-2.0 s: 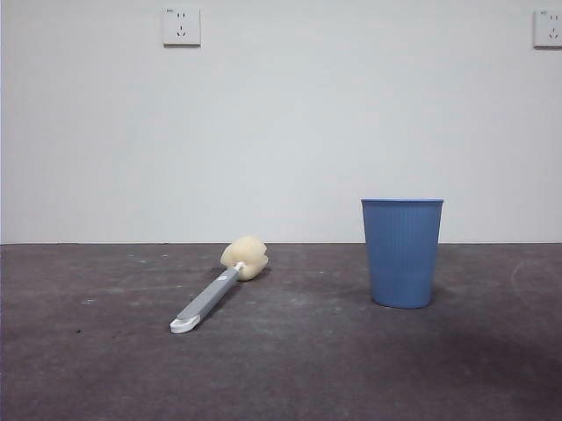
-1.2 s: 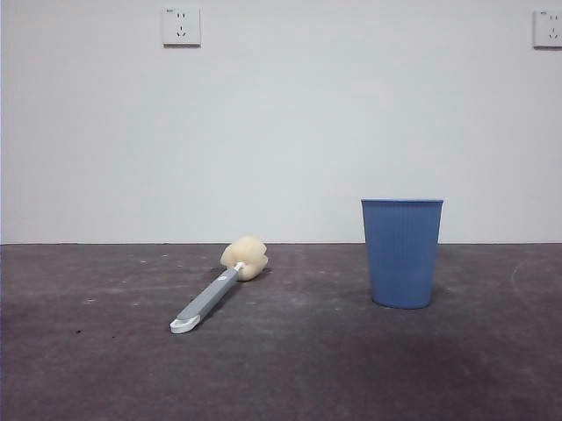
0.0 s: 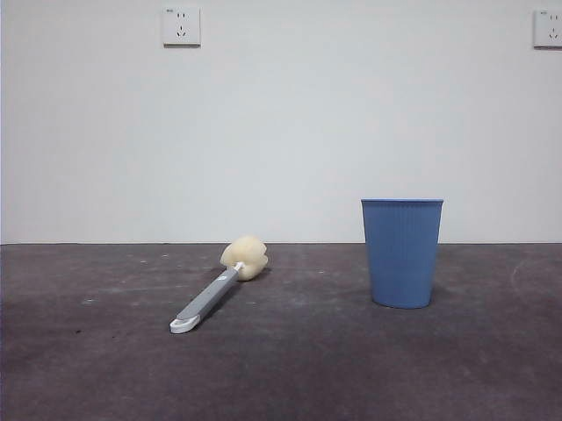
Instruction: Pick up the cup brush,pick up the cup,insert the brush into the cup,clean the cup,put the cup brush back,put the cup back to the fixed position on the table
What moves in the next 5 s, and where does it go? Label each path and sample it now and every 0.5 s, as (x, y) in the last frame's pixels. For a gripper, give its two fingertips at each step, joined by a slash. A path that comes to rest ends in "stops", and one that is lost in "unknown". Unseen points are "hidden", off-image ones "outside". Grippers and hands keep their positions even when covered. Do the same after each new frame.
cup brush with sponge head: (221, 283) (221, 283) (221, 283) (221, 283) (219, 283) (215, 248) (193, 156) (109, 62) (92, 67) (94, 65) (121, 79)
blue ribbed plastic cup: (402, 252) (402, 252) (402, 252) (402, 252) (402, 252) (402, 252) (402, 252) (402, 252) (402, 252) (401, 250) (413, 229)
left gripper: outside (26, 97)/(90, 42) (159, 230)/(237, 225) (162, 281)/(241, 285) (169, 302)/(226, 309) (173, 269)/(198, 278) (138, 174)/(158, 183) (40, 74)/(52, 77) outside outside outside
right gripper: outside outside outside outside outside outside outside (411, 195)/(497, 227) (366, 248)/(446, 257) (364, 248)/(431, 258) (388, 242)/(432, 232)

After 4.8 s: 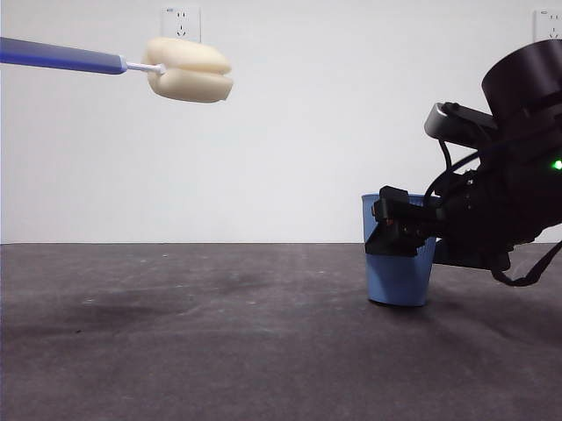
cup brush with sponge head: (97, 63) (150, 98) (196, 130) (219, 150) (220, 163) (202, 163) (212, 165) (161, 125) (176, 141) (206, 223) (212, 283)
blue ribbed plastic cup: (400, 248) (428, 206) (435, 173) (399, 169) (386, 174) (397, 176) (392, 174) (422, 114) (481, 29) (511, 0) (510, 0)
left gripper: outside outside (61, 138)/(70, 142) (113, 157)/(121, 162) (105, 162)/(113, 167) (62, 162)/(71, 167) (93, 173)/(102, 177) (21, 125)/(28, 130) (93, 150)/(108, 159) (170, 243)/(192, 254) (179, 304)/(207, 315)
right gripper: (366, 251)/(425, 259) (415, 231)/(441, 199) (442, 217)/(441, 154) (416, 218)/(403, 150) (409, 226)/(387, 155) (417, 228)/(397, 157) (409, 227)/(394, 155) (417, 157)/(432, 101) outside outside outside

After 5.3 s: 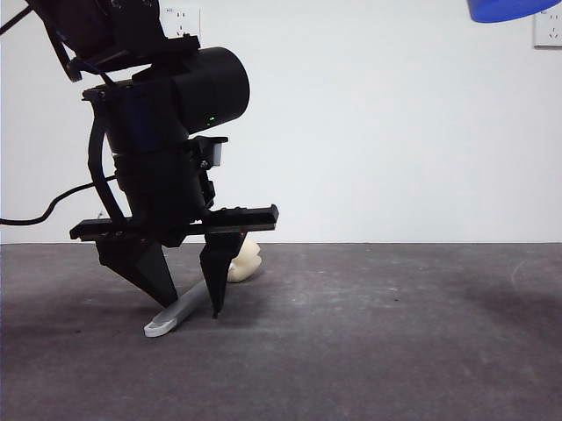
blue ribbed plastic cup: (504, 0) (410, 57) (375, 200) (387, 225) (387, 247) stops
left gripper: (174, 306)/(216, 318) (148, 302)/(225, 304) (126, 178)/(198, 172) (0, 48)/(58, 8) outside outside outside outside outside outside outside
right gripper: outside (368, 65)/(450, 70) (346, 206)/(405, 210) (356, 233)/(416, 235) (356, 253)/(417, 256) (369, 242)/(438, 247) (429, 185)/(502, 204) (509, 142)/(552, 175) (524, 149)/(560, 182) stops

